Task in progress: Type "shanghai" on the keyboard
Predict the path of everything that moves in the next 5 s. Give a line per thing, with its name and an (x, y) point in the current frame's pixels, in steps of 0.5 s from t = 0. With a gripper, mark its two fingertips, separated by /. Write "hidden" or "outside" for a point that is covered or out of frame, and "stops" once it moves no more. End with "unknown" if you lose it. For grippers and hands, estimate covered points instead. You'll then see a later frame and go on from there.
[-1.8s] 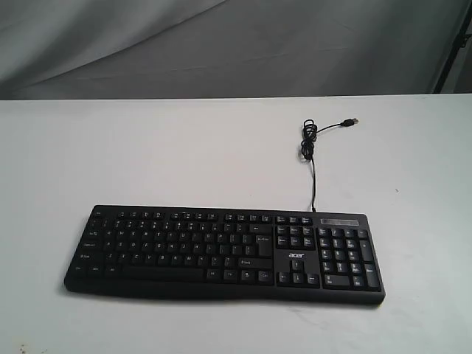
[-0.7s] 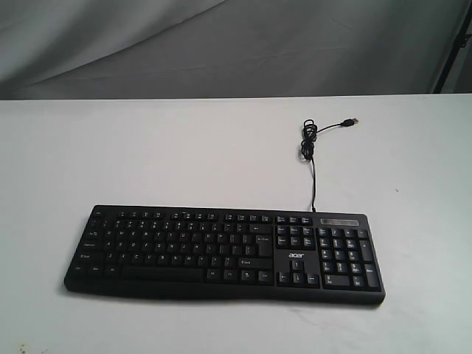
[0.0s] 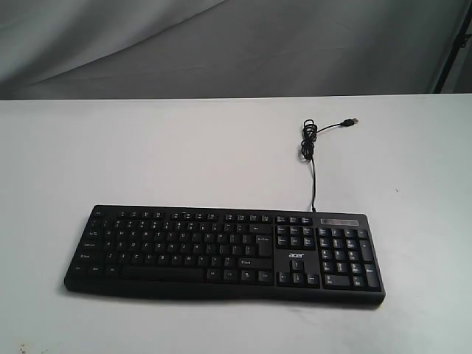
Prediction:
robot's right gripper: outside outside (188, 157)/(188, 157) (110, 214)/(110, 214) (111, 239)/(111, 239) (113, 243)/(113, 243) (115, 244)/(115, 244) (157, 230)/(157, 230) (161, 241)/(161, 241) (162, 246)/(162, 246) (164, 246)/(164, 246)

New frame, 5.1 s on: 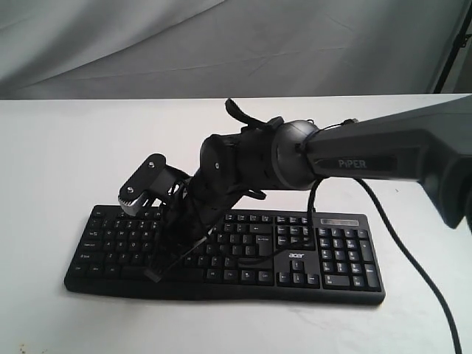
robot's right gripper: (165, 248)/(165, 248) (120, 218)/(120, 218) (96, 235)/(96, 235) (101, 244)/(101, 244) (101, 241)/(101, 241) (138, 233)/(138, 233) (158, 248)/(158, 248) (163, 255)/(163, 255) (167, 258)/(167, 258) (166, 251)/(166, 251) (155, 240)/(155, 240)

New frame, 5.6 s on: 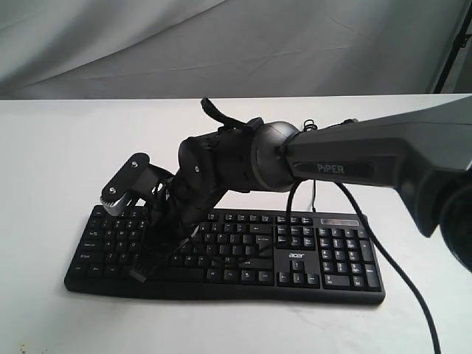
robot's right gripper: (154, 246)/(154, 246) (153, 237)/(153, 237) (162, 243)/(162, 243) (162, 245)/(162, 245) (163, 248)/(163, 248) (119, 223)/(119, 223) (96, 237)/(96, 237) (98, 242)/(98, 242) (106, 236)/(106, 236) (183, 231)/(183, 231) (189, 234)/(189, 234)

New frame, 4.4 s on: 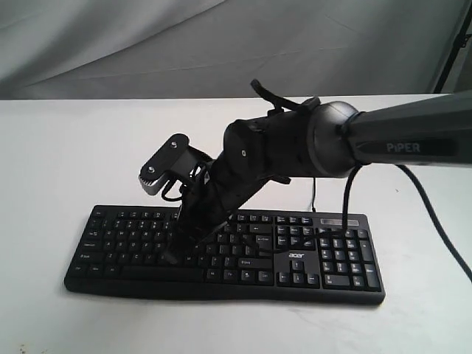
robot's right gripper: (184, 230)/(184, 230) (187, 230)/(187, 230) (189, 234)/(189, 234) (190, 239)/(190, 239) (185, 215)/(185, 215) (206, 190)/(206, 190) (220, 135)/(220, 135) (217, 107)/(217, 107) (306, 23)/(306, 23) outside outside

